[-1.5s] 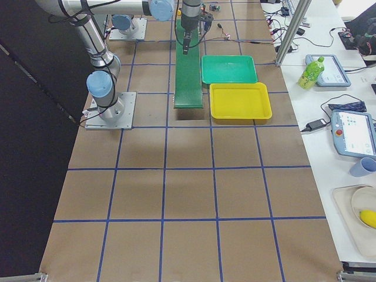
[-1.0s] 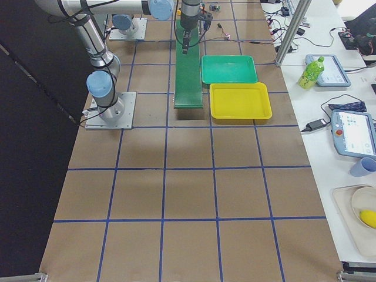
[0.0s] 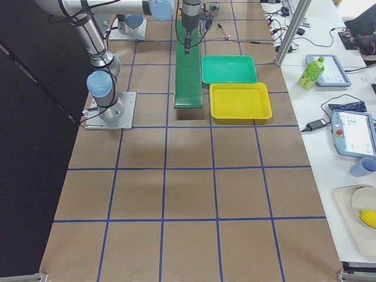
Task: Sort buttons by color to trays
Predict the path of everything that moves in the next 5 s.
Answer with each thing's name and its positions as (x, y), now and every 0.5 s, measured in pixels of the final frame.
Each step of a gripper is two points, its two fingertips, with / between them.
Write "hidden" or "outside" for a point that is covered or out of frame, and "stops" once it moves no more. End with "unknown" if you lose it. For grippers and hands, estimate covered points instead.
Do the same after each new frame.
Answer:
robot's left gripper: outside outside/(218, 5) (214, 6)/(213, 11) (210, 8)/(210, 10) (210, 3)/(210, 5) (197, 14)/(197, 16) (189, 25)/(189, 27) (195, 11)/(197, 17) outside/(205, 3) (207, 5)/(200, 9) (207, 9)/(199, 12)
robot's right gripper: (189, 42)/(186, 53) (189, 41)/(186, 53) (189, 41)/(187, 53) (188, 42)/(186, 53) (187, 43)/(185, 54) (187, 43)/(185, 55) (186, 44)/(183, 56) (183, 46)/(181, 57) (184, 45)/(182, 57) (183, 46)/(181, 58) (181, 46)/(179, 58)

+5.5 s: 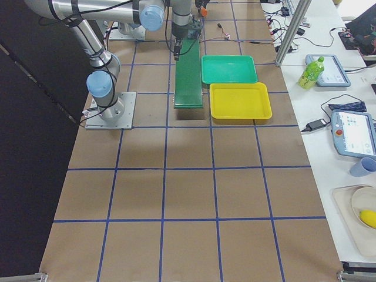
green push button with dark body: (192, 35) (192, 37) (192, 38) (192, 40) (192, 41) (192, 43) (192, 45) (192, 47) (192, 49) (192, 51) (192, 52)
orange cylinder: (203, 11) (199, 6) (197, 13) (196, 17) (194, 19) hidden hidden hidden hidden hidden hidden
robot's left gripper: (205, 10)/(199, 12) (200, 6)/(198, 9) (196, 9)/(196, 12) (191, 19)/(192, 22) (193, 19)/(190, 22) (189, 22)/(184, 24) (193, 22)/(185, 24) (199, 11)/(188, 15) outside outside outside

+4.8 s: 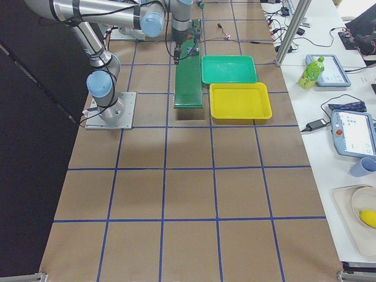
green push button with dark body: (192, 52) (192, 53) (193, 55) (193, 57) (193, 58) (193, 60) (193, 63) (193, 65) (193, 66) (193, 68) (193, 70)
robot's right gripper: (179, 53)/(176, 64) (180, 54)/(178, 65) (181, 54)/(179, 66) (182, 54)/(179, 66) (182, 54)/(180, 66) (186, 54)/(183, 66) (189, 56)/(187, 68) (192, 58)/(190, 70) (193, 55)/(191, 67) (192, 58)/(190, 69) (191, 63)/(189, 74)

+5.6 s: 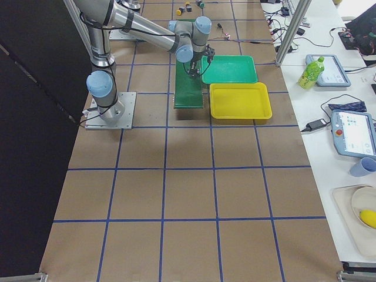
green push button with dark body: (194, 73) (208, 64) (215, 66) (222, 68) stops
orange cylinder: hidden (187, 52) (187, 53) (187, 55) (187, 56) (187, 58) (187, 60) (187, 62) (187, 64) (187, 66) (187, 67)
orange cylinder: hidden (194, 5) hidden hidden hidden (186, 31) (186, 33) (186, 34) (186, 36) (186, 38) (186, 39)
robot's left gripper: outside (197, 8)/(192, 9) (194, 20)/(187, 21) (191, 25)/(183, 26) (195, 19)/(184, 22) outside/(195, 2) outside outside/(199, 1) (203, 2)/(197, 4) (202, 2)/(200, 3) outside
robot's right gripper: (192, 70)/(191, 73) (204, 63)/(203, 67) (220, 65)/(220, 69) (219, 64)/(218, 72) (212, 53)/(210, 63) (203, 40)/(199, 51) (198, 40)/(195, 52) stops

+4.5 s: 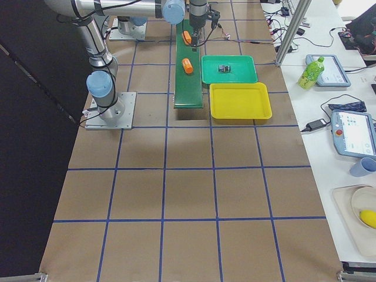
orange cylinder: (187, 66) (187, 67) (187, 69) (187, 71) (187, 74) (187, 76) (187, 78) (187, 80) (187, 82) (187, 84) (187, 86)
orange cylinder: (186, 38) (186, 39) (186, 40) (186, 42) (186, 44) (186, 46) (186, 48) (187, 50) (187, 51) (187, 53) (187, 55)
green push button with dark body: hidden hidden hidden hidden (189, 30) (189, 31) (189, 33) (189, 34) (189, 36) (189, 38) (189, 40)
robot's left gripper: (202, 2)/(200, 3) outside (191, 6)/(190, 8) (187, 22)/(187, 25) (189, 23)/(189, 28) (194, 6)/(196, 13) outside/(193, 4) (190, 1)/(191, 6) stops

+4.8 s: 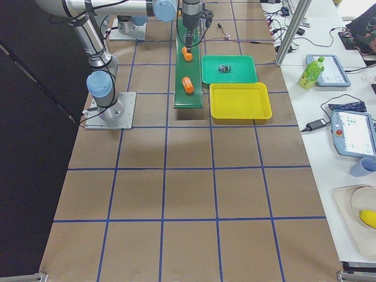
orange cylinder: (187, 85) (187, 88) (187, 90) (187, 93) (187, 95) (187, 98) (187, 100) (192, 115) (196, 129) stops
orange cylinder: (187, 54) (187, 56) (187, 58) (187, 60) (187, 62) (187, 64) (187, 66) (187, 68) (187, 70) (187, 72) (187, 74)
green push button with dark body: (189, 39) (189, 40) (189, 42) (189, 44) (189, 46) (189, 48) (190, 50) (190, 51) (190, 53) (190, 55) (190, 57)
robot's left gripper: (187, 4)/(190, 9) (188, 1)/(191, 7) (188, 2)/(191, 8) (187, 5)/(190, 10) (188, 5)/(190, 9) (197, 1)/(197, 6) (193, 15)/(192, 20) (187, 25)/(186, 30) (192, 18)/(191, 24) (191, 2)/(191, 8) (182, 1)/(178, 5)

